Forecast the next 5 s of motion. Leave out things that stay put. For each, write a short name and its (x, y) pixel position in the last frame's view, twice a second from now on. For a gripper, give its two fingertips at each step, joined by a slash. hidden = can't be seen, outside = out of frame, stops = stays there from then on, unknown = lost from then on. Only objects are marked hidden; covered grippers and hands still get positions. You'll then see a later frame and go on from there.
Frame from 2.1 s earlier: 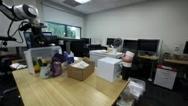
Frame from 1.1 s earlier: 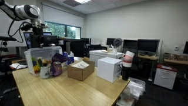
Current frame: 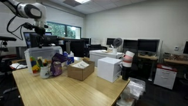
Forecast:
clear plastic bin of toy blocks: (43, 60) (43, 60) (42, 60) (42, 60) (42, 60) (42, 60) (42, 60) (41, 59) (39, 59) stops
gripper: (40, 48)/(39, 48) (40, 49)/(39, 48) (39, 49)/(38, 48) (38, 51)/(36, 49) (37, 52)/(35, 50) (36, 50)/(35, 49) (35, 49)/(34, 48) (35, 49)/(34, 48) (33, 50)/(32, 48) (33, 49)/(32, 48) (33, 48)/(32, 47)

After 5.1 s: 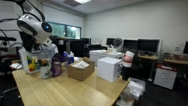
gripper: (33, 48)/(32, 47) (33, 47)/(33, 45) (33, 46)/(33, 45) (33, 47)/(33, 45) (35, 48)/(35, 45) (42, 51)/(40, 45) (47, 50)/(43, 44) (46, 47)/(41, 42) (42, 44)/(35, 40) (42, 44)/(33, 42) (42, 46)/(32, 46)

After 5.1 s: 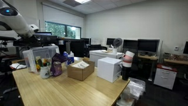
gripper: (42, 47)/(32, 47) (42, 48)/(32, 49) (42, 47)/(31, 48) (39, 47)/(28, 48) (38, 48)/(26, 48) (37, 49)/(26, 48) (34, 50)/(23, 49) (29, 52)/(17, 51) (26, 56)/(13, 54) (32, 57)/(21, 56) (34, 56)/(24, 55)

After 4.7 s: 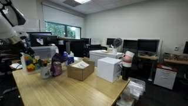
gripper: (33, 57)/(22, 56) (35, 55)/(25, 55) (39, 53)/(30, 54) (43, 52)/(35, 54) (48, 58)/(41, 60) (47, 64)/(40, 66) (45, 68)/(38, 68) (42, 74)/(35, 74) (38, 82)/(32, 81) (37, 84)/(31, 83) (37, 84)/(29, 83)

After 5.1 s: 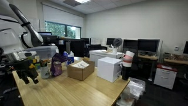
gripper: (37, 83)/(29, 83) (41, 79)/(30, 82) (44, 76)/(32, 82) (49, 72)/(37, 80) (53, 67)/(43, 75) (56, 56)/(48, 64) (57, 50)/(49, 56) (55, 47)/(48, 51) (52, 44)/(45, 45) (49, 41)/(42, 41) (46, 39)/(39, 38)

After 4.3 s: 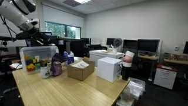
clear plastic bin of toy blocks: (39, 59) (39, 59) (39, 59) (39, 59) (39, 59) (39, 59) (41, 59) (43, 60) (46, 60) (50, 61) (52, 62)
white mug with markers: (45, 72) (45, 72) (45, 72) (45, 72) (45, 72) (45, 72) (46, 72) (46, 72) (48, 73) (52, 75) (54, 76)
purple snack bag: (58, 65) (58, 65) (58, 65) (58, 65) (58, 65) (58, 65) (58, 65) (58, 65) (60, 65) (64, 66) (67, 66)
blue and white carton: (69, 59) (69, 59) (69, 59) (69, 59) (69, 59) (69, 59) (69, 59) (69, 59) (70, 59) (73, 59) (74, 59)
gripper: (50, 42)/(43, 42) (47, 40)/(41, 39) (44, 39)/(37, 37) (40, 41)/(33, 38) (38, 44)/(30, 42) (38, 46)/(30, 44) (40, 47)/(33, 44) (43, 47)/(37, 44) (50, 47)/(44, 45) (54, 48)/(49, 45) (57, 48)/(52, 46)

